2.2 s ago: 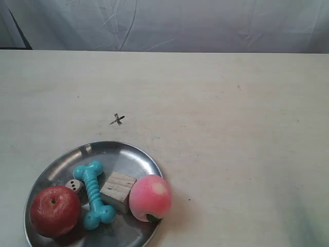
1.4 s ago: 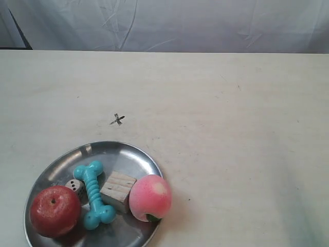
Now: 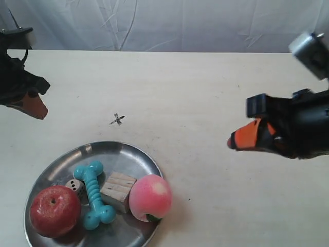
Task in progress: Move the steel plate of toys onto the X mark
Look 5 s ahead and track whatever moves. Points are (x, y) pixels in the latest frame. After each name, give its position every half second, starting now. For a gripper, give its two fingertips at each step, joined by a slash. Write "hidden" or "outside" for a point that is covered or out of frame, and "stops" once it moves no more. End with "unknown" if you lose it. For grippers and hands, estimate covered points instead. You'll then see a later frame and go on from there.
robot's left gripper: (44, 117)/(44, 117) (51, 135)/(51, 135) (62, 141)/(64, 141) (57, 141)/(68, 143) (58, 141)/(69, 142) (56, 147)/(67, 149) (58, 156)/(66, 160) (64, 166)/(71, 170) (64, 169)/(69, 173) (64, 169)/(70, 172) (66, 168)/(72, 171)
robot's right gripper: (231, 143)/(231, 143) (202, 193)/(202, 193) (194, 206)/(217, 213) (169, 227)/(193, 238) (154, 243)/outside (143, 239)/outside (143, 238)/outside (143, 238)/outside (143, 246)/outside (148, 246)/outside (153, 242)/outside

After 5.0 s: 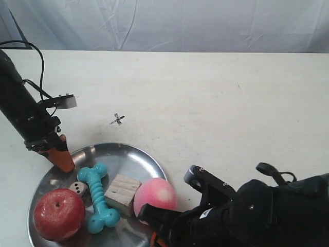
round steel plate: (99, 204) (98, 204) (97, 203) (93, 203) (91, 205) (92, 206) (100, 196) (103, 185) (103, 171) (103, 155) (102, 140)
red apple: (60, 215) (59, 213) (57, 211) (53, 214) (52, 217) (56, 218) (65, 205) (72, 193) (74, 178) (75, 164) (75, 149)
turquoise toy bone: (98, 198) (97, 197) (96, 196) (92, 196) (90, 197) (93, 199) (100, 187) (104, 174) (103, 160) (102, 146) (100, 132)
wooden block: (123, 195) (121, 192) (120, 189) (115, 188) (114, 188) (117, 188) (123, 177) (126, 163) (124, 149) (122, 134) (119, 119)
pink peach: (155, 201) (153, 201) (150, 201) (147, 198) (146, 194) (150, 194) (156, 180) (159, 163) (156, 148) (153, 133) (149, 118)
small wooden die: (79, 191) (78, 190) (77, 189) (72, 190) (69, 192) (71, 193) (79, 182) (84, 170) (83, 158) (82, 144) (80, 131)
robot's left gripper: (66, 168)/(72, 171) (69, 166)/(75, 170) (68, 167)/(75, 170) (64, 171)/(68, 173) (61, 175)/(65, 176) (62, 178)/(67, 179) (71, 168)/(77, 169) (76, 154)/(83, 155) (72, 142)/(79, 143) (72, 132)/(80, 132) (62, 120)/(70, 122)
robot's right gripper: (153, 242)/outside (140, 240)/outside (130, 235)/(152, 246) (143, 237)/(148, 240) (145, 233)/(148, 235) (145, 234)/(148, 237) (153, 223)/(156, 225) (161, 202)/(164, 203) (161, 182)/(163, 183) (165, 150)/(166, 151) (152, 144)/(153, 145)

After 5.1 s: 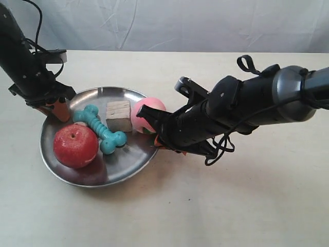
round steel plate: (102, 137) (106, 134) (109, 132) (113, 129) (119, 130) (124, 131) stops
red apple: (76, 146) (82, 143) (89, 141) (96, 138) (102, 139) (108, 140) (109, 141) (105, 139) stops
turquoise toy bone: (100, 129) (103, 127) (106, 125) (109, 123) (115, 125) (120, 126) stops
wooden block: (119, 116) (121, 114) (124, 112) (126, 110) (131, 111) (136, 111) stops
pink peach: (149, 115) (149, 111) (150, 106) (151, 101) (155, 102) (159, 103) stops
robot's left gripper: (64, 121)/(72, 122) (81, 114)/(89, 114) (71, 116)/(80, 117) (72, 123)/(80, 124) (73, 124)/(81, 124) (81, 125)/(86, 125) (80, 127)/(92, 127) (71, 115)/(86, 114) (66, 106)/(81, 105) (54, 79)/(54, 79) (9, 43)/(9, 43)
robot's right gripper: (154, 141)/(156, 142) (170, 125)/(172, 126) (161, 118)/(162, 119) (162, 127)/(164, 127) (163, 127)/(166, 128) (161, 123)/(176, 131) (158, 123)/(178, 132) (156, 127)/(177, 135) (166, 129)/(187, 135) (210, 105)/(212, 105) (283, 74)/(284, 74)

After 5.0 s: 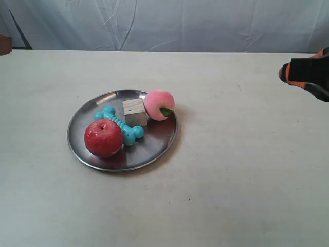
robot's left gripper: (9, 43)/(9, 43) outside outside outside outside outside stops
robot's right gripper: (283, 74)/(284, 74) (280, 74)/(280, 74) (280, 74)/(280, 74) (280, 74)/(280, 74) (280, 74)/(280, 74) (280, 74)/(280, 74) (291, 69)/(291, 69) outside outside outside outside

